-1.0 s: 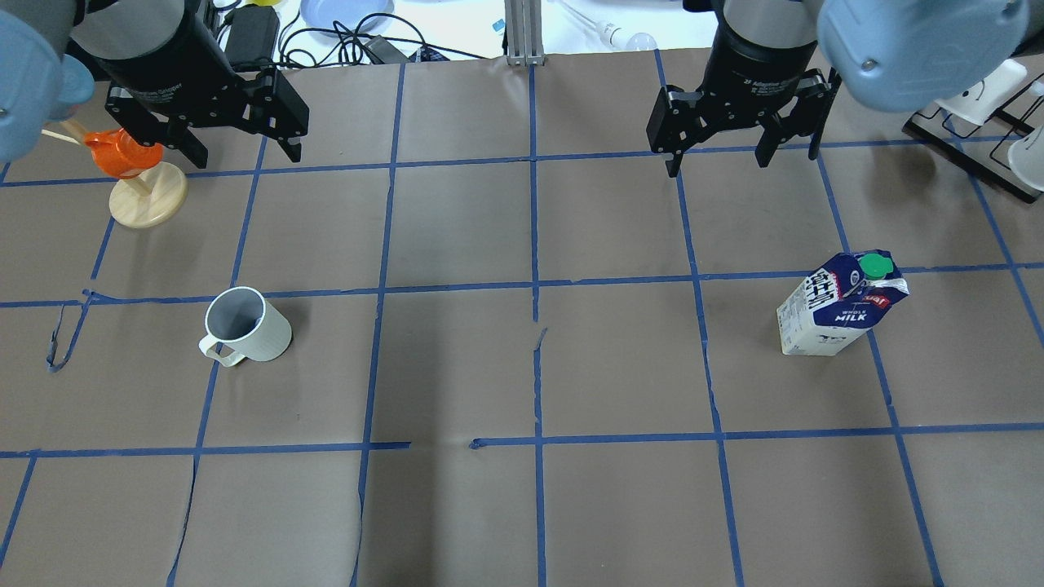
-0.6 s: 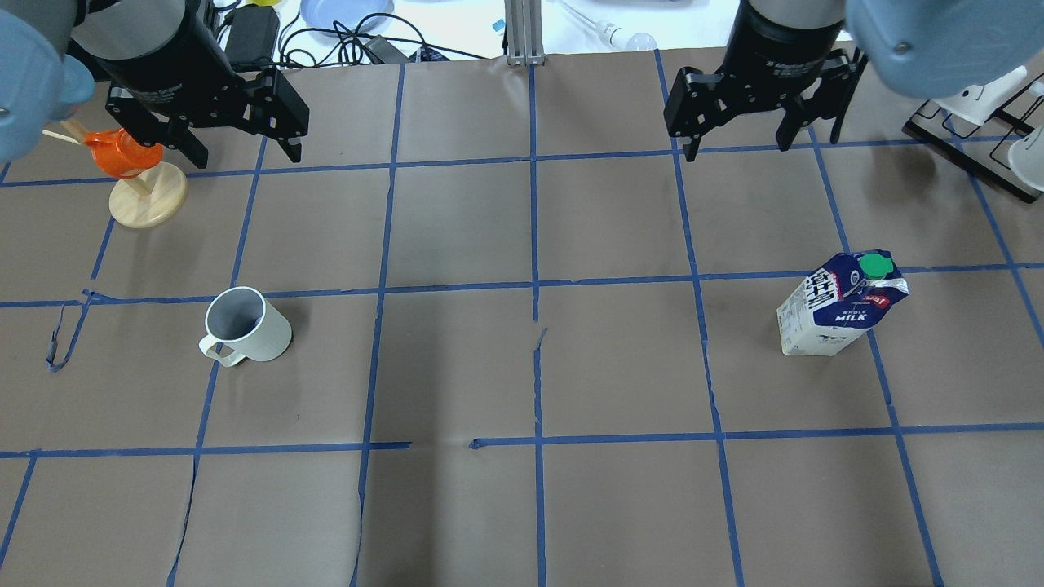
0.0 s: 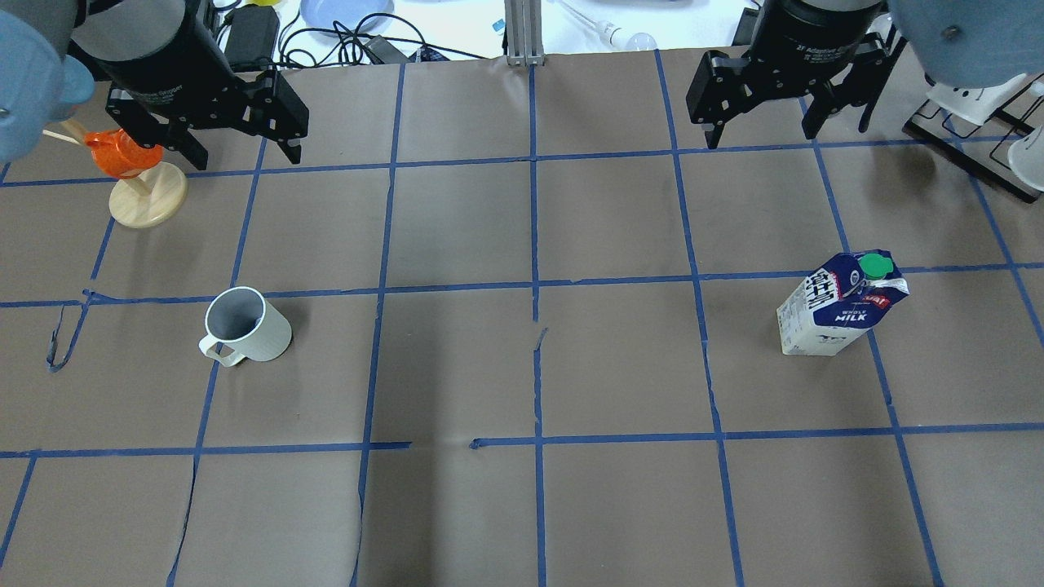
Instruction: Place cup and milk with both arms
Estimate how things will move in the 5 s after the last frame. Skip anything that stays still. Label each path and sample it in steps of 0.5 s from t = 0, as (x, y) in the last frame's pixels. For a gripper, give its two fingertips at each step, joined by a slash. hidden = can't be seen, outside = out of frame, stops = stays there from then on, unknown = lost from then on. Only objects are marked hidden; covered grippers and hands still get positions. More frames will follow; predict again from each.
white mug: (248, 326) (248, 326) (248, 326) (248, 326) (248, 326) (248, 326) (248, 326) (262, 313) (374, 288) (482, 298) (528, 326)
robot's left gripper: (208, 163)/(294, 156) (207, 163)/(292, 156) (202, 164)/(287, 157) (170, 174)/(254, 172) (130, 246)/(198, 244) (170, 292)/(227, 293) (199, 318)/(239, 318) (231, 318)/(234, 318) (333, 278)/(337, 278) (465, 297)/(468, 297) (505, 335)/(508, 335)
robot's right gripper: (714, 140)/(803, 132) (712, 142)/(801, 134) (712, 142)/(801, 134) (713, 142)/(801, 135) (711, 144)/(800, 136) (713, 151)/(801, 143) (742, 161)/(826, 156) (784, 176)/(868, 169) (831, 228)/(909, 222) (844, 275)/(913, 273) (840, 294)/(892, 292)

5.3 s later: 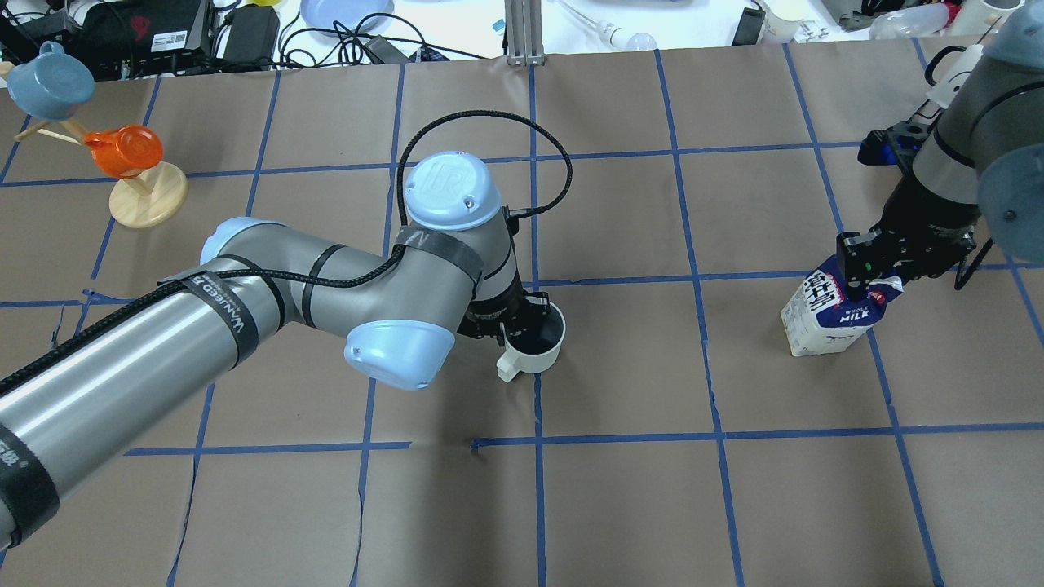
blue and white milk carton: (838, 303) (841, 291) (784, 288) (691, 297) (633, 307) (608, 314) stops
robot's left gripper: (504, 337)/(509, 336) (444, 254)/(492, 247) (282, 142)/(363, 140) (186, 121)/(268, 127) (194, 134)/(274, 141) (202, 140)/(283, 144) (204, 141)/(285, 144) (205, 142)/(286, 145) (207, 144)/(288, 147) (211, 156)/(291, 158) (207, 155)/(288, 152)
robot's right gripper: (847, 292)/(887, 291) (856, 279)/(886, 278) (820, 269)/(850, 268) (689, 283)/(718, 283) (619, 301)/(648, 300) (597, 310)/(626, 310) (591, 314)/(621, 315) (580, 284)/(646, 285) (629, 174)/(713, 182) (712, 137)/(803, 143) (721, 137)/(811, 136)

